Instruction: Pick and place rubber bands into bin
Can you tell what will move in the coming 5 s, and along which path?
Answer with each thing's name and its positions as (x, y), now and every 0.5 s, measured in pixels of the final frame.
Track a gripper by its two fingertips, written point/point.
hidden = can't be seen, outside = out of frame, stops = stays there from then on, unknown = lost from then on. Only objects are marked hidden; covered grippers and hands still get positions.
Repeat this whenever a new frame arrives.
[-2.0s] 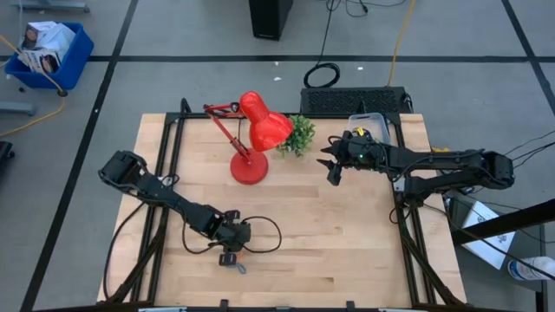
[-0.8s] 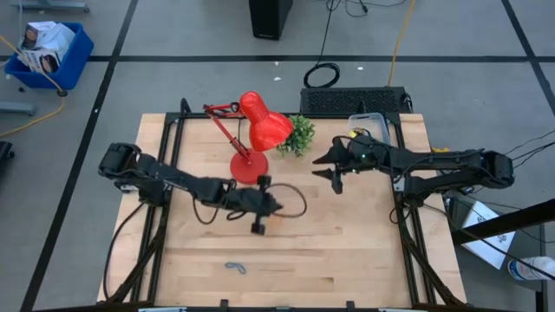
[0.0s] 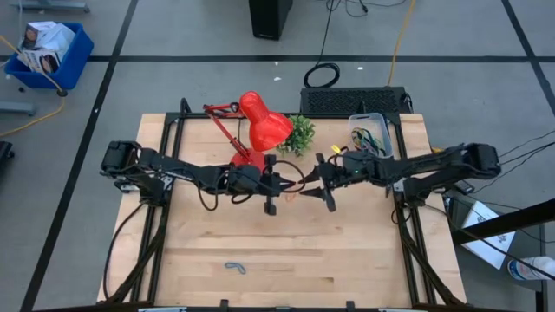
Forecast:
orange rubber band: (290, 195) (290, 194) (289, 194) (289, 194) (289, 194) (292, 191) (300, 177) hidden hidden hidden hidden
robot's left gripper: (296, 181)/(296, 182) (295, 180)/(295, 181) (294, 180)/(294, 182) (294, 180)/(294, 181) (294, 180)/(294, 181) (295, 178)/(295, 185) (272, 176)/(272, 187) stops
robot's right gripper: (301, 191)/(299, 182) (294, 193)/(293, 186) (293, 193)/(293, 193) (293, 193)/(293, 193) (293, 193)/(293, 193) (293, 193)/(293, 193) (305, 164)/(305, 164) (359, 119)/(359, 119) (370, 134)/(370, 134) (370, 141)/(370, 141) (365, 142)/(372, 140)

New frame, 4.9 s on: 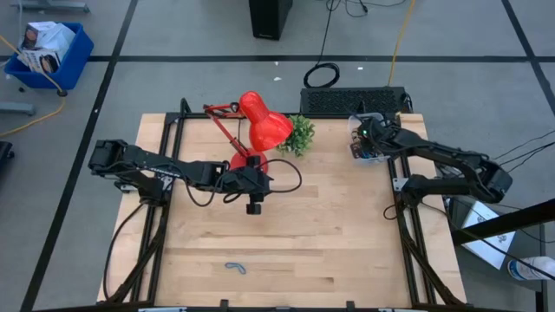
blue rubber band: (236, 268) (236, 268) (236, 268) hidden hidden hidden hidden (278, 212) (290, 189) stops
robot's left gripper: (274, 179)/(274, 190) (267, 186)/(267, 197) (250, 230)/(245, 240) (244, 257)/(240, 268) (241, 260)/(237, 271) (240, 265)/(239, 268) (243, 263)/(243, 263) (277, 210)/(277, 211) (288, 185)/(288, 185) stops
robot's right gripper: (365, 143)/(371, 141) (348, 135)/(354, 131) (328, 146)/(333, 139) (325, 147)/(330, 140) (324, 144)/(328, 138) (324, 144)/(328, 138) (322, 148)/(327, 141) (320, 155)/(324, 148) (307, 173)/(308, 165) (296, 186)/(296, 178) (294, 191)/(294, 184)

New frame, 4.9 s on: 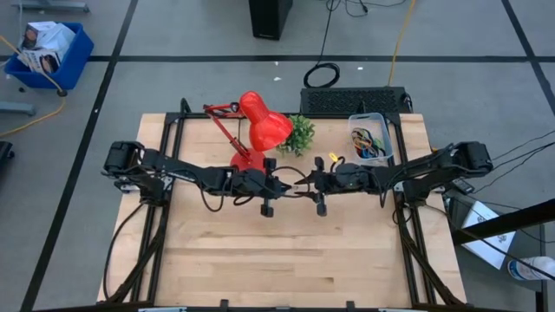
blue rubber band: (292, 189) (291, 189) (291, 188) (289, 189) (288, 187) (314, 151) hidden hidden hidden (368, 151) (369, 151)
robot's left gripper: (291, 185)/(291, 186) (292, 185)/(292, 186) (292, 185)/(292, 186) (291, 184)/(291, 188) (290, 180)/(290, 192) (271, 175)/(272, 190) (271, 175)/(272, 190) (271, 175)/(272, 190) (271, 175)/(272, 191) (271, 175)/(272, 191) (260, 186)/(259, 202)
robot's right gripper: (294, 191)/(294, 183) (294, 192)/(294, 184) (294, 189)/(294, 188) (294, 189)/(294, 188) (294, 188)/(294, 188) (318, 150)/(318, 150) (364, 118)/(364, 118) (369, 134)/(369, 134) (369, 141)/(371, 141) (366, 140)/(372, 138) (353, 126)/(359, 122)

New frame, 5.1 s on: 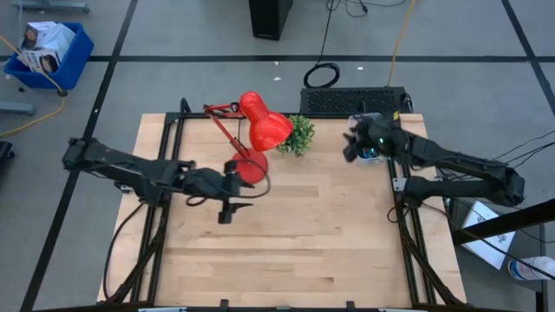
robot's left gripper: (254, 186)/(253, 203) (226, 158)/(229, 173) (215, 156)/(218, 169) (215, 156)/(218, 169) (217, 157)/(221, 169) stops
robot's right gripper: (346, 132)/(351, 127) (340, 161)/(342, 155) (350, 163)/(352, 157) (352, 172)/(353, 165) (349, 174)/(350, 167) stops

